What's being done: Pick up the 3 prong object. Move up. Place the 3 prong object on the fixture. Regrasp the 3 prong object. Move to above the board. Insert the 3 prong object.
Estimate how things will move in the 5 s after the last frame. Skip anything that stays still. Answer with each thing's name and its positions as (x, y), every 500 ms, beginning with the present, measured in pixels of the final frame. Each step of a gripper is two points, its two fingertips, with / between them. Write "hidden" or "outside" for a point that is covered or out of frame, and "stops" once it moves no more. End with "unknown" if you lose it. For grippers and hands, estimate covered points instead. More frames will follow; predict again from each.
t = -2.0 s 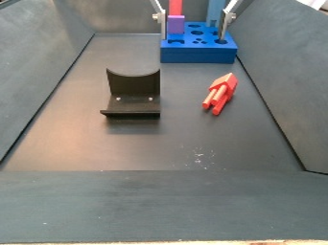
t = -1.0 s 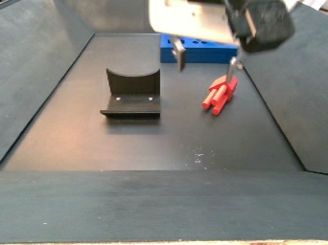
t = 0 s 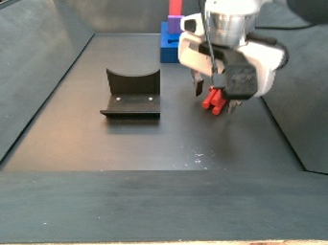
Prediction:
red three-prong object: (222, 92) (222, 92) (221, 91) (221, 90) (225, 81) (230, 65) (235, 45) (230, 29) (224, 13) (195, 11) (174, 10)
gripper: (199, 97)/(228, 112) (205, 104)/(217, 111) (205, 103)/(218, 110) (203, 103)/(215, 110) (205, 92)/(218, 99) (207, 77)/(221, 84) (211, 56)/(227, 62) (216, 30)/(234, 35) (198, 30)/(218, 35) (176, 31)/(198, 34) (158, 32)/(180, 33)

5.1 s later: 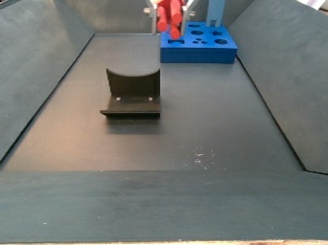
red three-prong object: (170, 10) (157, 13) (144, 15) (131, 18) hidden (131, 85) (128, 83) stops
gripper: (155, 32)/(177, 34) (142, 33)/(163, 33) (128, 32)/(149, 31) (121, 44)/(142, 44) (123, 75)/(141, 75) (116, 97)/(147, 97) (108, 81)/(147, 81) (102, 53)/(146, 53) (104, 14)/(148, 14) (107, 8)/(149, 6) (107, 10)/(150, 7)

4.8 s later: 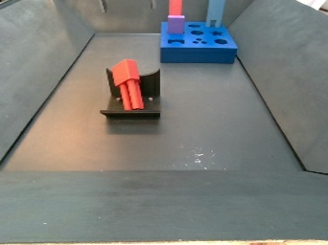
red three-prong object: (128, 83) (128, 83) (128, 83) (128, 83) (128, 83) (128, 83) (128, 83) (129, 83) (130, 83) (129, 78) (115, 49)
gripper: (107, 10)/(150, 7) (107, 10)/(151, 7) (108, 9)/(153, 7) (107, 8)/(153, 5) (107, 7)/(153, 2) (112, 27)/(156, 23) (114, 56)/(155, 53) (117, 79)/(154, 78) (116, 82)/(153, 80) (120, 74)/(137, 73) (104, 43)/(123, 42)

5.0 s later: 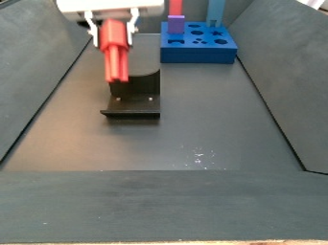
red three-prong object: (115, 49) (99, 13) (86, 1) hidden hidden hidden hidden hidden hidden hidden (200, 0)
gripper: (104, 43)/(123, 42) (88, 10)/(109, 8) outside outside outside outside outside outside outside outside outside

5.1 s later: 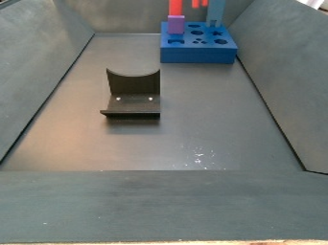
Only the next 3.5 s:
red three-prong object: (200, 0) (198, 2) (198, 6) (200, 14) (200, 22) (199, 28) (197, 31) (196, 33)
gripper: outside outside outside (199, 5)/(206, 8) (197, 17)/(204, 21) (197, 25)/(203, 29) (195, 29)/(201, 33) (194, 32)/(200, 36)

